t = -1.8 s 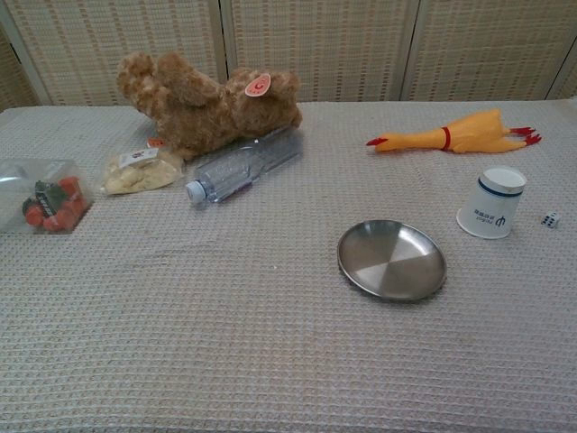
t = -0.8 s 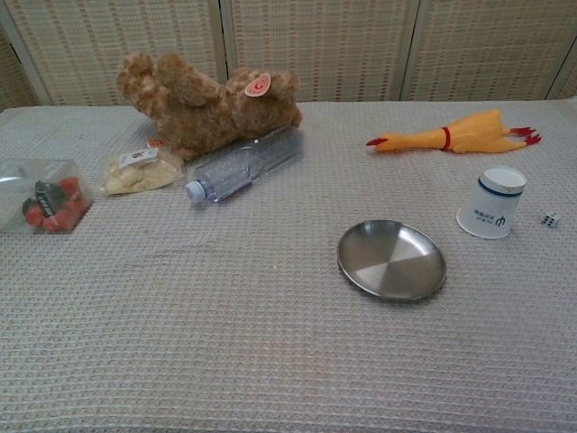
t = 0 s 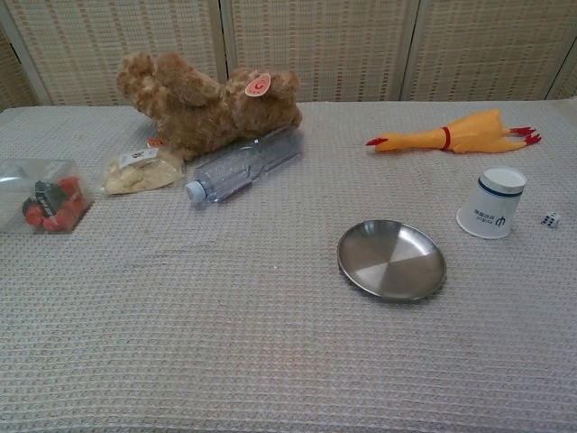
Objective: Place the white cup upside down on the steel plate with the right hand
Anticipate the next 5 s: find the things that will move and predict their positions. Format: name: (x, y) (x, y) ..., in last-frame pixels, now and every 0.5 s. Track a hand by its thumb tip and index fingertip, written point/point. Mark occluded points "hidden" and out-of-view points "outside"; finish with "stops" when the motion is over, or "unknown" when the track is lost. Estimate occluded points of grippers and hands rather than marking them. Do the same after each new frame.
small white die: (551, 219) (551, 219) (551, 219) (551, 219) (551, 219) (551, 219) (551, 219) (552, 219) (546, 217) (520, 235) (458, 243)
right robot hand: outside (575, 207)/(575, 187) (571, 222)/(556, 202) (558, 223)/(547, 205) (553, 224)/(545, 208) (558, 222)/(551, 209) (560, 221)/(552, 209) (559, 222)/(548, 211) (552, 221)/(544, 209) (527, 238)/(517, 225) (466, 247)/(455, 233)

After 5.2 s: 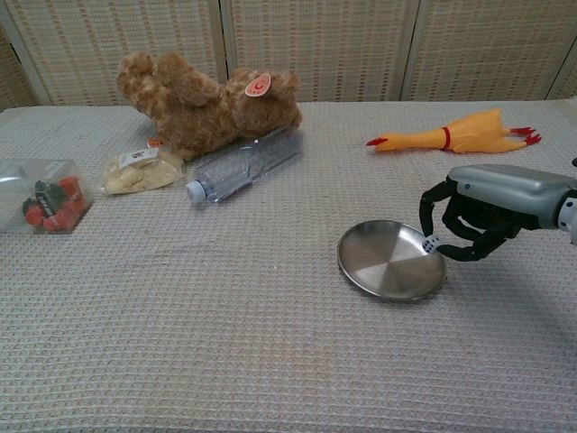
small white die: (431, 244) (377, 238) (364, 241) (363, 242) (363, 242) (363, 242) (363, 242) hidden hidden hidden hidden
white paper cup: (491, 203) (491, 203) (491, 203) (490, 201) (453, 193) (418, 206) (405, 224) (397, 232) (391, 245) (410, 216) (377, 254)
round steel plate: (391, 260) (391, 260) (391, 260) (391, 260) (391, 260) (391, 260) (391, 258) (392, 259) (392, 261) (399, 247) (378, 282)
right robot hand: (439, 248)/(428, 234) (439, 236)/(407, 190) (477, 210)/(446, 155) (492, 206)/(470, 165) (455, 201)/(443, 162) (421, 217)/(408, 176) (405, 232)/(393, 195) (390, 242)/(378, 209) (382, 256)/(371, 222) (400, 229)/(389, 197) (365, 261)/(357, 229)

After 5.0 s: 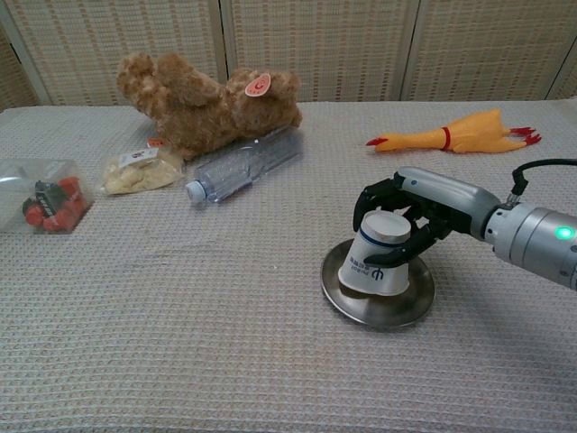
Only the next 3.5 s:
white paper cup: (377, 254) (415, 210) (402, 231) (410, 222) (421, 209) (508, 169) (537, 200) (523, 216)
round steel plate: (378, 282) (402, 248) stops
right robot hand: (365, 261)/(357, 229) (400, 224)/(393, 191) (389, 242)/(380, 210) (397, 235)/(388, 203) (409, 220)/(402, 186) (495, 183)/(489, 145) (536, 211)/(522, 164) (536, 226)/(508, 160)

